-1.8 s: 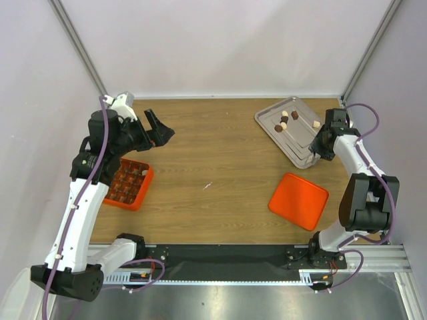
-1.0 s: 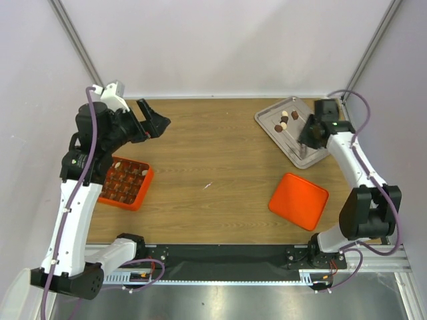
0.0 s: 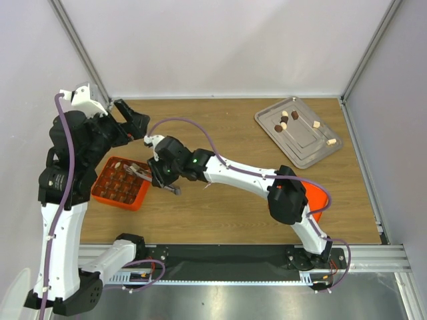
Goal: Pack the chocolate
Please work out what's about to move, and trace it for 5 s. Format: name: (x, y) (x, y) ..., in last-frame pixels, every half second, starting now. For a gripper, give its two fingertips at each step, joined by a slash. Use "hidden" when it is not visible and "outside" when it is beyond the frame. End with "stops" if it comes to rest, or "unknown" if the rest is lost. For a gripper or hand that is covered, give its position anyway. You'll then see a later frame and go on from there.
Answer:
metal tongs: (152, 179) (159, 185) (160, 185) (208, 138) (320, 138) (321, 144) (321, 146) (321, 148) (310, 145) (220, 135) (158, 175)
white chocolate piece: (127, 168) (139, 177) (139, 181) stops
white chocolate piece: (332, 141) (332, 141) (332, 141) (332, 141) hidden hidden hidden hidden hidden (208, 115) (135, 164)
robot's left gripper: (123, 123)/(147, 116) (123, 123)/(147, 116) (123, 124)/(147, 116) (122, 117)/(147, 111) (134, 127)/(157, 121) (139, 127)/(161, 122) (140, 127)/(162, 122) (139, 127)/(162, 121) (139, 126)/(162, 120) (123, 119)/(148, 112) (116, 114)/(142, 106)
robot's right gripper: (154, 184)/(159, 180) (159, 190)/(164, 186) (160, 189)/(166, 184) (208, 142)/(216, 140) (317, 138)/(327, 143) (319, 143)/(329, 149) (322, 142)/(332, 149) (319, 146)/(327, 152) (315, 146)/(319, 149) (212, 136)/(216, 136) (158, 181)/(162, 179)

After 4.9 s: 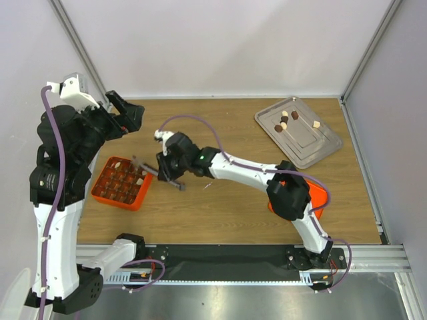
metal tongs: (159, 175) (153, 180) (152, 182) (185, 144) (267, 127) (306, 135) (313, 138) (313, 138) (298, 137) (258, 132) (194, 143)
white chocolate piece: (136, 163) (131, 170) (131, 177) stops
white square chocolate: (316, 124) (316, 124) (316, 124) (316, 124) hidden hidden hidden hidden hidden hidden (177, 125)
robot's left gripper: (116, 114)/(142, 106) (116, 117)/(142, 110) (116, 117)/(141, 109) (117, 116)/(142, 109) (131, 127)/(155, 120) (134, 124)/(158, 118) (136, 124)/(159, 118) (136, 122)/(159, 116) (136, 122)/(159, 116) (132, 117)/(156, 111) (121, 119)/(145, 112)
robot's right gripper: (160, 177)/(164, 175) (154, 184)/(157, 182) (152, 187)/(158, 183) (168, 155)/(175, 151) (274, 125)/(283, 126) (307, 133)/(317, 137) (310, 135)/(319, 140) (310, 135)/(318, 139) (311, 135)/(317, 138) (298, 127)/(304, 129) (187, 147)/(192, 145)

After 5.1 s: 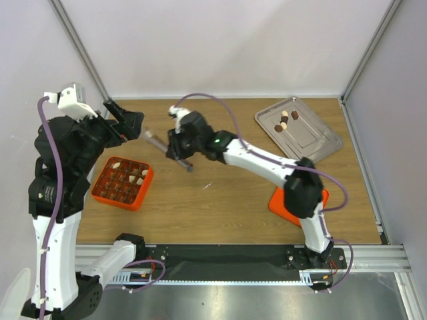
metal tongs: (168, 151) (141, 178) (144, 183) (150, 173) (184, 150) (262, 129) (298, 122) (299, 125) (298, 123) stops
white square chocolate: (147, 135) (114, 166) (119, 172) (121, 176) stops
robot's left gripper: (117, 120)/(142, 113) (110, 120)/(136, 111) (114, 119)/(139, 111) (115, 119)/(141, 111) (115, 118)/(140, 110) (124, 125)/(148, 117) (128, 122)/(152, 115) (131, 121)/(154, 114) stops
robot's right gripper: (168, 155)/(173, 153) (145, 183)/(149, 180) (147, 188)/(151, 184) (146, 186)/(152, 181) (177, 143)/(183, 140) (277, 121)/(285, 123) (300, 128)/(308, 130) (297, 128)/(305, 130) (296, 127)/(304, 129) (296, 121)/(303, 122) (295, 122)/(301, 123)

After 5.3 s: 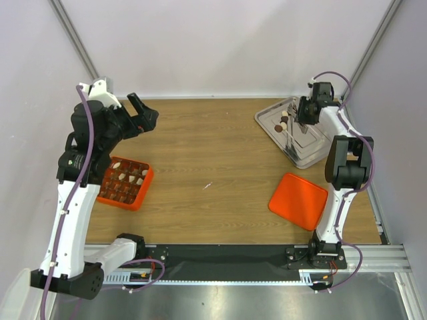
metal tongs: (299, 117) (236, 114) (139, 165) (133, 179) (138, 175) (170, 155) (252, 121) (278, 121) (286, 125) (289, 128) (292, 131)
brown chocolate piece: (294, 107) (220, 96) (114, 153) (108, 171) (107, 174) (107, 174) (107, 174) (107, 174) (107, 174) hidden hidden
robot's left gripper: (133, 119)/(156, 112) (125, 118)/(149, 111) (126, 119)/(149, 114) (133, 122)/(155, 118) (136, 123)/(158, 121) (134, 122)/(156, 119) (132, 133)/(155, 130) (139, 131)/(161, 126) stops
robot's right gripper: (296, 121)/(301, 122) (235, 117)/(240, 117) (142, 166)/(147, 163) (137, 183)/(141, 180) (135, 184)/(141, 179) (146, 175)/(152, 170) (248, 118)/(256, 117) (283, 123)/(292, 124) (284, 128)/(293, 129) (284, 131)/(293, 132) (288, 132)/(297, 134)

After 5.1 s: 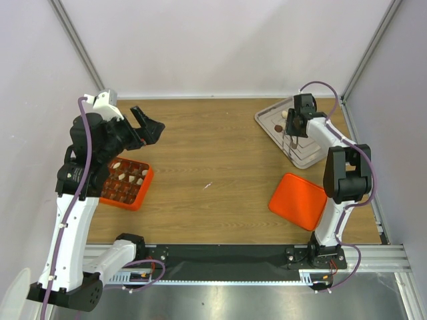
metal tongs: (292, 131) (294, 131) (290, 131) (289, 127) (254, 126) (217, 131) (168, 182) (160, 193) (160, 194) (179, 154) (272, 118)
dark chocolate piece: hidden hidden hidden hidden hidden (201, 108) (140, 169) (132, 182) (132, 188) stops
robot's left gripper: (141, 130)/(163, 124) (141, 130)/(163, 124) (141, 130)/(163, 124) (142, 127)/(164, 121) (140, 122)/(162, 116) (115, 123)/(141, 115) (104, 129)/(131, 119) (105, 128)/(132, 119) (107, 127)/(134, 118) (111, 119)/(137, 110) (134, 126)/(157, 119)
robot's right gripper: (289, 133)/(298, 135) (291, 133)/(299, 134) (287, 131)/(295, 132) (286, 127)/(294, 128) (290, 125)/(295, 125) (213, 136)/(218, 134) (172, 187)/(176, 184) (163, 199)/(166, 196) (161, 197)/(166, 192) (177, 162)/(182, 158) (275, 118)/(283, 118)

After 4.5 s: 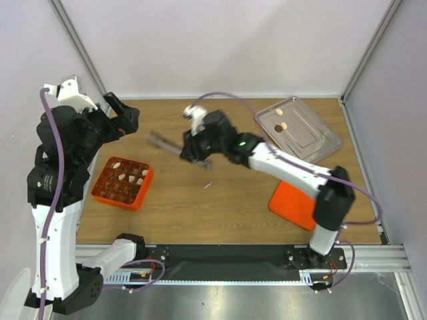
metal tongs: (180, 151) (279, 116) (286, 118) (288, 120) (287, 126) (288, 127) (271, 126) (222, 126) (163, 167) (148, 189) (151, 193)
white oval chocolate: (279, 111) hidden (279, 111) (279, 111) (279, 111) (278, 112) (259, 110) (204, 109) (135, 154) (118, 179) (124, 185)
robot's left gripper: (110, 118)/(137, 110) (136, 126)/(159, 120) (140, 122)/(162, 116) (141, 125)/(164, 119) (140, 125)/(162, 119) (138, 122)/(160, 116) (137, 121)/(160, 114) (123, 117)/(148, 108) (102, 110)/(129, 100) (105, 114)/(132, 104) (106, 117)/(133, 107)
robot's right gripper: (181, 156)/(187, 153) (277, 118)/(285, 118) (285, 120)/(293, 120) (286, 123)/(294, 122) (286, 128)/(293, 128) (287, 130)/(293, 130) (288, 127)/(294, 127) (228, 127)/(233, 125) (164, 170)/(168, 167) (152, 192)/(155, 188) (154, 197)/(159, 192)

